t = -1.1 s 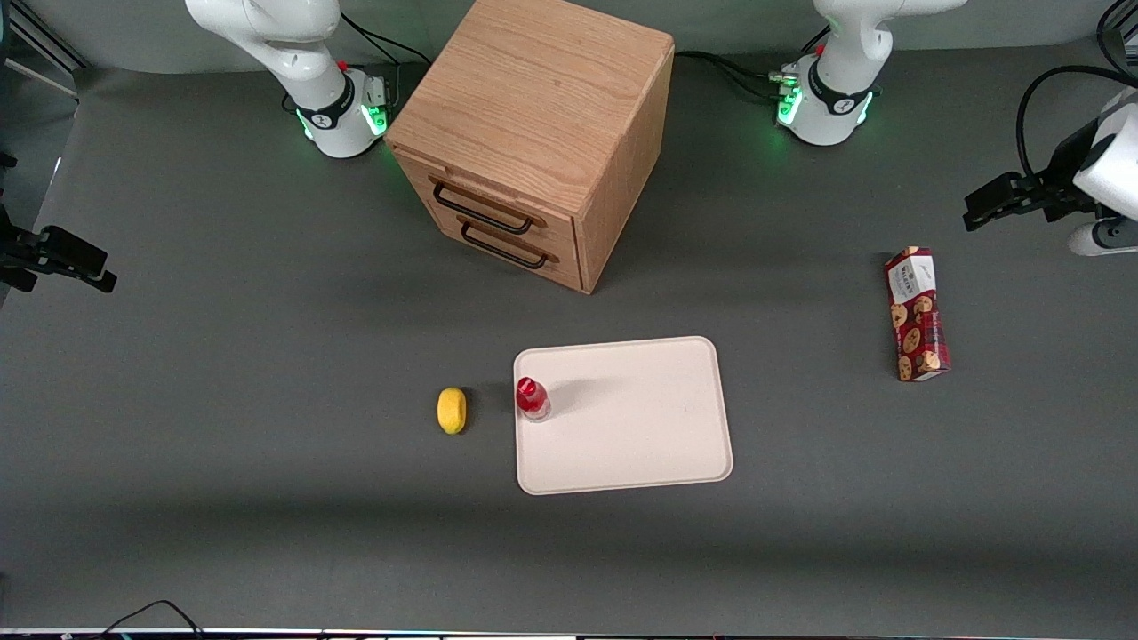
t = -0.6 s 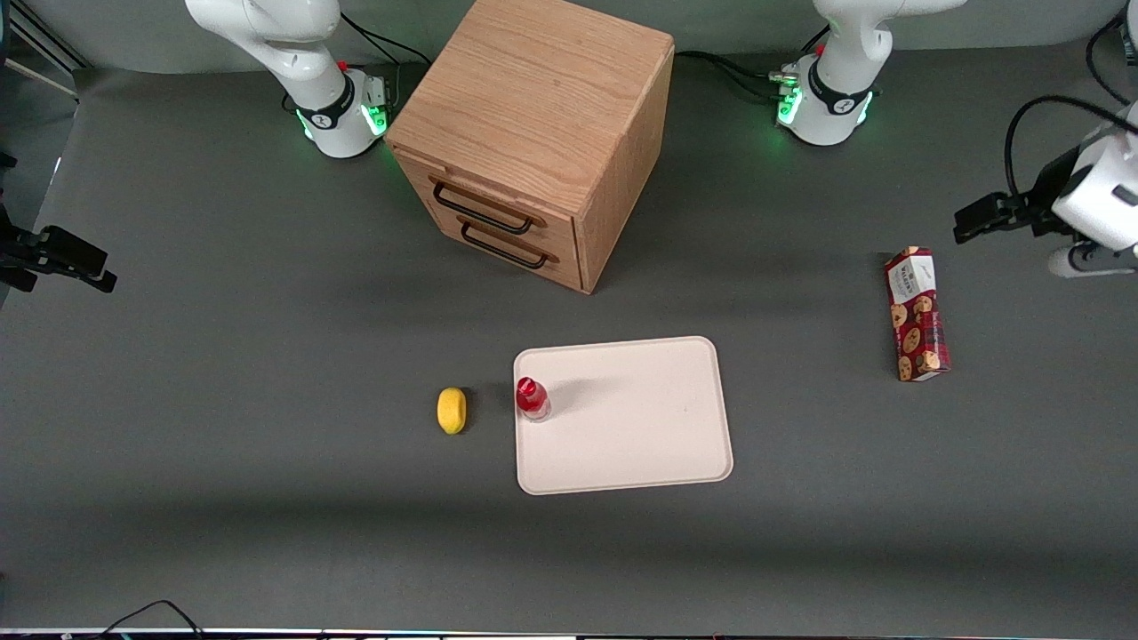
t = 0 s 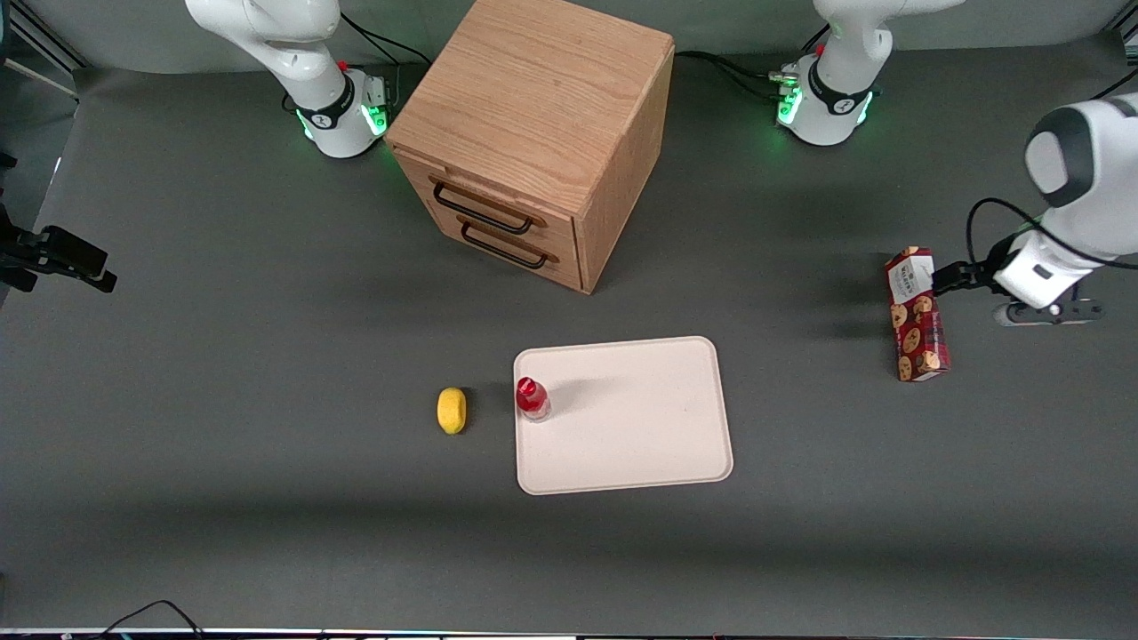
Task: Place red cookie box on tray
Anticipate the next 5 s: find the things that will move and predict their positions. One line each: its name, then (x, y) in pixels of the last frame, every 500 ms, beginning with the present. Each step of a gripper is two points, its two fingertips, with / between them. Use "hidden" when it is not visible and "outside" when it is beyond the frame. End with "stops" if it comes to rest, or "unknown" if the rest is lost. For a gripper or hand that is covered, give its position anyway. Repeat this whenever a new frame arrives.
red cookie box: (916, 315) (923, 315) (929, 316) (927, 320) (867, 344) (757, 384) (708, 415) (700, 415) stops
gripper: (937, 291)/(992, 288) (903, 310)/(951, 309) (912, 314)/(932, 313) (938, 317)/(941, 317) (897, 332)/(900, 332) (750, 387)/(753, 387) (705, 419)/(707, 419) (692, 414)/(697, 413) (704, 436)/(748, 426) (834, 394)/(898, 380) (938, 284)/(1010, 271)

